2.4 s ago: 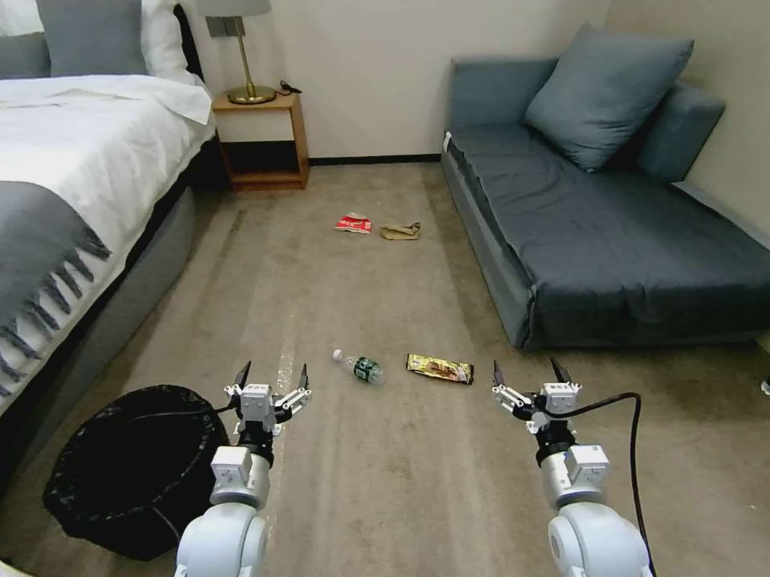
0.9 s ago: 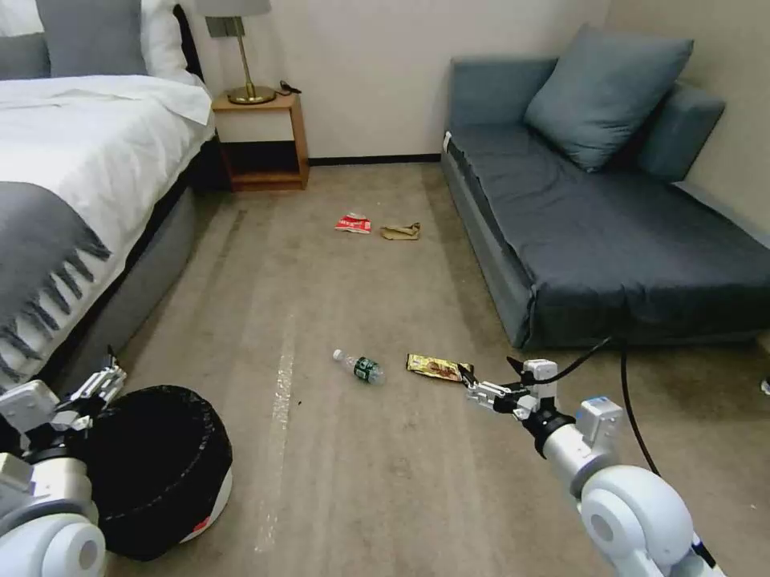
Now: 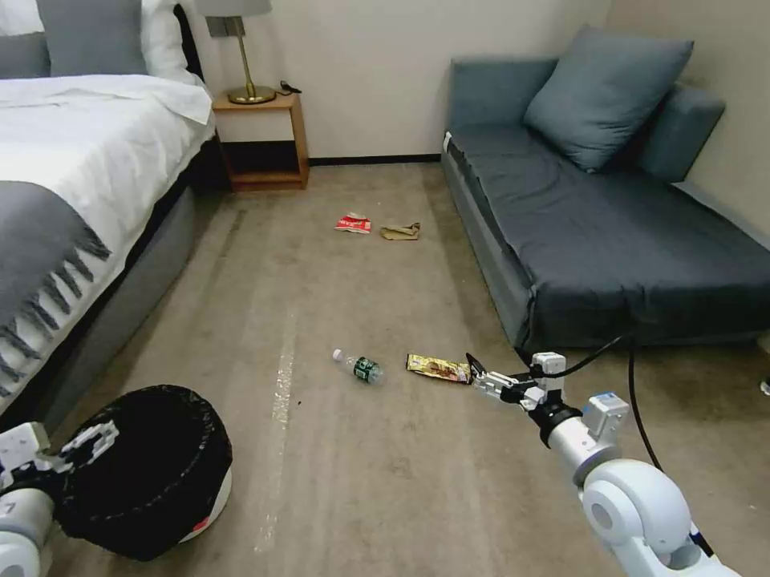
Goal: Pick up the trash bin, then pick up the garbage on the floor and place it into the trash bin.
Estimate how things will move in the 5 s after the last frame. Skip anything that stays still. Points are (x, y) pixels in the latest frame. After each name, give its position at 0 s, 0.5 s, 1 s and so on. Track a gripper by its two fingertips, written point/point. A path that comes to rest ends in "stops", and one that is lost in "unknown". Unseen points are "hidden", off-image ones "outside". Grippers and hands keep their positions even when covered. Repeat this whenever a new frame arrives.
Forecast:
trash bin with black liner: (140, 472) (140, 472) (140, 472) (140, 472) (142, 471) (135, 456) (110, 439) (97, 438) (96, 442) stops
clear plastic bottle with green label: (360, 367) (360, 367) (360, 367) (360, 367) (360, 367) (360, 367) (360, 367) (359, 370) (359, 377) (357, 391) (356, 407)
yellow snack wrapper: (440, 369) (440, 369) (440, 369) (440, 369) (440, 369) (440, 369) (440, 369) (440, 372) (441, 379) (443, 394) (444, 410)
red and white wrapper: (354, 224) (354, 224) (354, 224) (354, 224) (354, 224) (354, 224) (354, 224) (353, 225) (353, 228) (352, 234) (351, 240)
crumpled brown paper: (401, 232) (401, 232) (401, 232) (401, 232) (401, 232) (401, 232) (401, 232) (401, 233) (401, 237) (401, 243) (401, 250)
robot's left gripper: (45, 450)/(112, 416) outside/(73, 457) (26, 501)/(90, 460) (58, 506)/(106, 467) (81, 497)/(97, 483) (75, 472)/(77, 470) (19, 440)/(23, 438) (11, 446)/(14, 444) (14, 450)/(18, 448) stops
robot's right gripper: (517, 350)/(470, 355) (514, 342)/(466, 347) (516, 336)/(468, 342) (525, 331)/(477, 336) (529, 328)/(480, 331) (526, 330)/(478, 333) (533, 329)/(484, 330) (528, 328)/(480, 330) stops

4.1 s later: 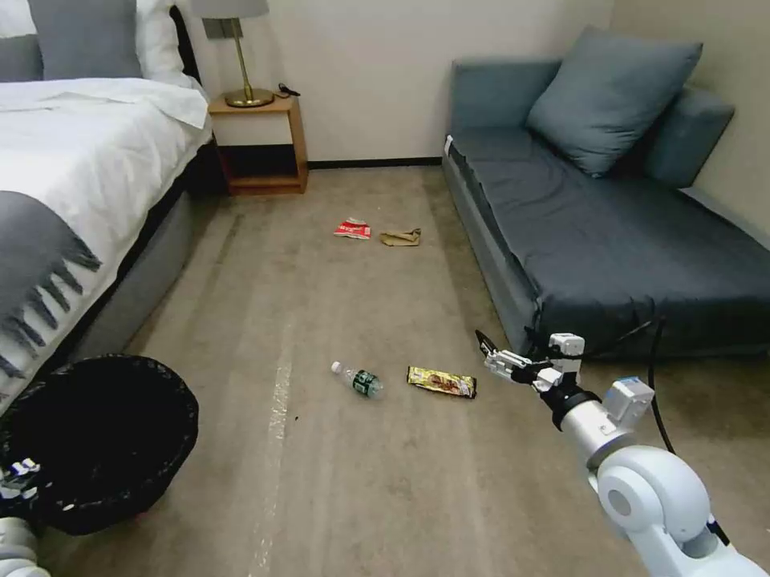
clear plastic bottle with green label: (359, 380) (357, 396) (355, 411) (354, 431) (353, 451) (353, 469) (353, 470) (353, 470) (353, 470) (352, 470) (347, 458)
yellow snack wrapper: (442, 382) (443, 398) (445, 414) (448, 434) (451, 454) (454, 471) (454, 471) (454, 471) hidden (454, 471) (454, 471)
red and white wrapper: (353, 230) (351, 236) (350, 242) (349, 249) (348, 257) stops
crumpled brown paper: (401, 238) (401, 245) (401, 252) (401, 259) (402, 267) stops
robot's right gripper: (527, 330)/(480, 333) (526, 330)/(478, 333) (524, 332)/(476, 335) (522, 334)/(475, 338) (521, 334)/(474, 338) (511, 337)/(466, 346) (431, 350)/(398, 382) (355, 423)/(331, 467) (341, 438)/(320, 481) (355, 442)/(338, 482) (362, 460)/(355, 479)

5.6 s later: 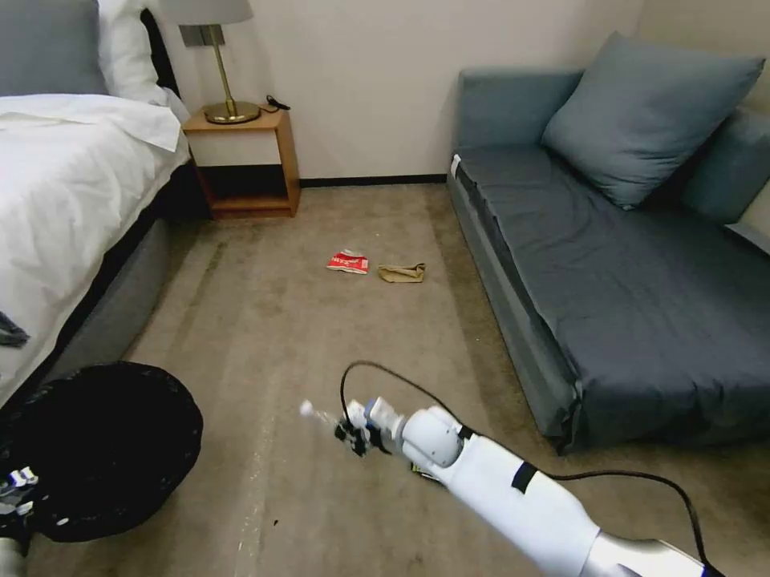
trash bin with black liner: (103, 451) (132, 433) (154, 420) stops
clear plastic bottle with green label: (338, 428) (245, 391) (161, 387) (165, 409) (171, 429) (181, 435) stops
yellow snack wrapper: (454, 471) (454, 471) hidden hidden hidden (454, 471) (454, 471) (452, 471) (449, 471) (437, 454) (392, 429)
robot's left gripper: (14, 454)/(18, 453) (58, 433)/(62, 432) (87, 420)/(90, 419) (93, 417)/(95, 416) (88, 417)/(91, 416) stops
robot's right gripper: (346, 429)/(340, 438) (252, 396)/(244, 406) (178, 392)/(169, 403) (183, 398)/(168, 417) (205, 381)/(169, 426) (334, 377)/(310, 418) (434, 428)/(416, 466) (458, 452)/(442, 488) (454, 461)/(446, 480) (453, 468)/(452, 470) (402, 422)/(402, 422)

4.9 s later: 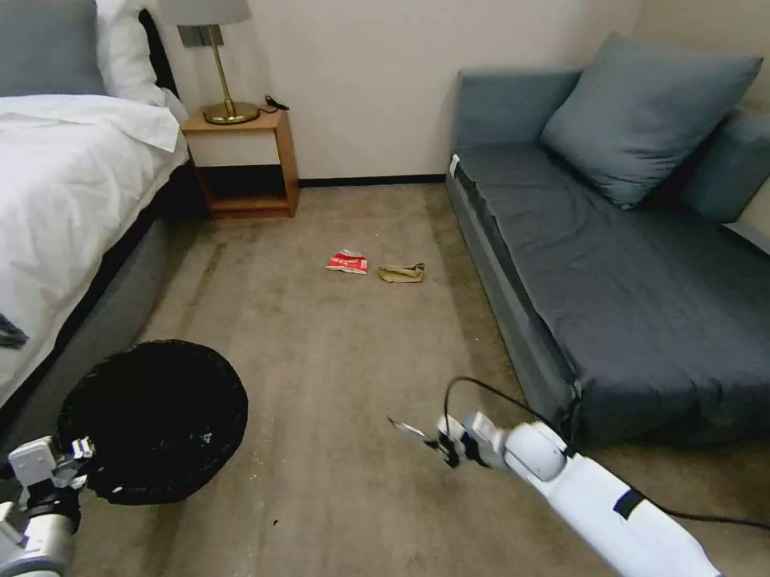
trash bin with black liner: (153, 422) (166, 420) (178, 418) (185, 409) (183, 406) (158, 397) (154, 401) (154, 407) stops
clear plastic bottle with green label: (183, 439) (194, 437) (205, 437) (211, 424) (209, 421) (188, 413) (184, 417) (184, 422) stops
yellow snack wrapper: (427, 438) (294, 405) (187, 371) (176, 378) (174, 400) (156, 392) (152, 395) (152, 400) stops
red and white wrapper: (348, 262) (348, 262) (348, 262) (348, 262) (348, 262) (348, 262) (348, 262) (348, 262) (346, 267) (345, 279) (344, 294)
crumpled brown paper: (402, 273) (402, 273) (402, 273) (402, 273) (402, 273) (402, 273) (402, 273) (402, 273) (401, 278) (402, 291) (403, 307)
robot's left gripper: (82, 418)/(85, 418) (97, 418)/(100, 417) (111, 414)/(113, 414) (118, 403)/(121, 402) (121, 405)/(123, 404) (88, 397)/(91, 396) (86, 401)/(88, 400) (84, 409)/(86, 408) stops
robot's right gripper: (427, 442)/(427, 442) (295, 382)/(295, 383) (191, 388)/(191, 388) (180, 393)/(180, 393) (181, 376)/(161, 399) (271, 299)/(225, 319) (381, 305)/(344, 317) (379, 308)/(342, 320) (382, 310)/(346, 322) stops

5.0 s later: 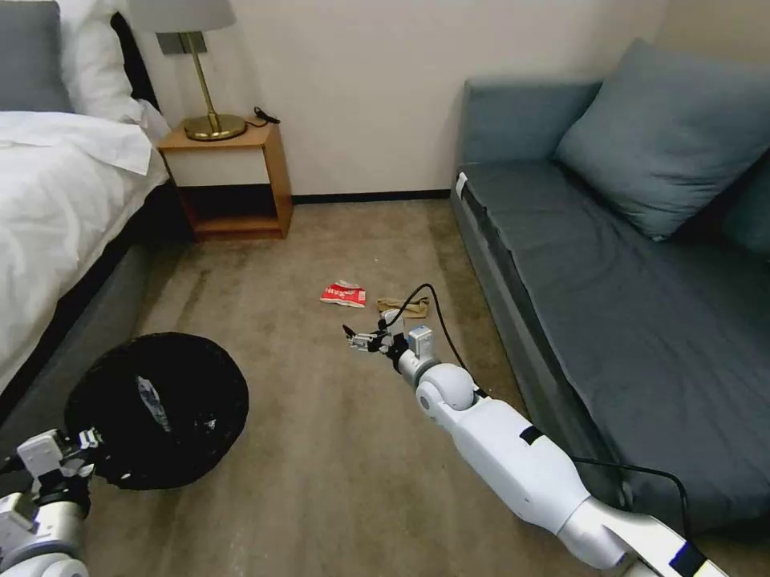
trash bin with black liner: (156, 411) (156, 411) (154, 412) (152, 412) (150, 413) (147, 414) (137, 423) (120, 442) (125, 445) stops
clear plastic bottle with green label: (186, 426) (186, 426) (185, 426) (182, 427) (180, 427) (177, 428) (167, 437) (148, 457) (153, 458) stops
yellow snack wrapper: (154, 404) (154, 404) (152, 405) (150, 406) (146, 406) (145, 406) (135, 416) (118, 436) (122, 438) stops
red and white wrapper: (344, 295) (342, 312) (340, 333) (337, 356) (334, 382) (330, 411) (328, 432) (327, 442) stops
crumpled brown paper: (403, 308) (404, 326) (405, 350) (406, 375) (407, 404) (409, 437) (411, 460) (411, 470) stops
robot's left gripper: (89, 410)/(91, 409) (89, 410)/(91, 409) (85, 412)/(88, 411) (84, 413)/(87, 412) (82, 413)/(84, 412) (79, 414)/(81, 413) (75, 417)/(77, 416) (51, 444)/(53, 443) (55, 445)/(58, 444) stops
robot's right gripper: (381, 312)/(345, 326) (381, 313)/(344, 328) (376, 315)/(340, 331) (370, 321)/(334, 339) (366, 327)/(331, 347) (362, 334)/(327, 356) (348, 343)/(317, 370) (320, 394)/(299, 431) (335, 408)/(317, 446) (338, 418)/(325, 451) (336, 428)/(331, 439)

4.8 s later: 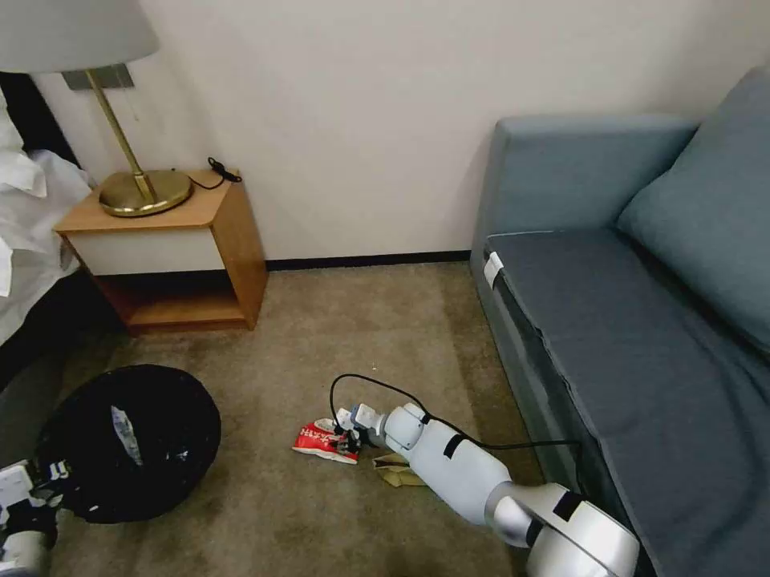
trash bin with black liner: (129, 444) (129, 446) (141, 442) (149, 439) (157, 435) (155, 434) (153, 433) (156, 432) stops
clear plastic bottle with green label: (158, 457) (158, 459) (168, 457) (175, 453) (182, 448) (186, 446) hidden hidden hidden hidden hidden
yellow snack wrapper: (126, 435) (126, 438) (138, 434) (147, 429) (156, 424) (156, 421) (157, 419) (161, 418) stops
red and white wrapper: (327, 442) (328, 441) (267, 379) (235, 399) (203, 419) (179, 432) (180, 429) (184, 429) stops
crumpled brown paper: (411, 470) (411, 470) (411, 470) hidden hidden hidden (411, 470) (411, 470) (411, 470) (404, 459) (374, 422)
robot's left gripper: (59, 444)/(62, 443) (61, 446)/(63, 445) (72, 442)/(75, 441) (87, 432)/(89, 431) (91, 430)/(93, 429) (92, 430)/(94, 429) (87, 431)/(89, 430) (92, 429)/(95, 428) stops
robot's right gripper: (339, 424)/(331, 444) (337, 432)/(337, 432) (286, 374)/(286, 374) (181, 385)/(181, 385) (208, 397)/(205, 401) (187, 377)/(163, 411) (318, 408)/(309, 459) (382, 433)/(377, 480) (407, 451)/(404, 482) (404, 464)/(404, 469) (346, 406)/(345, 407)

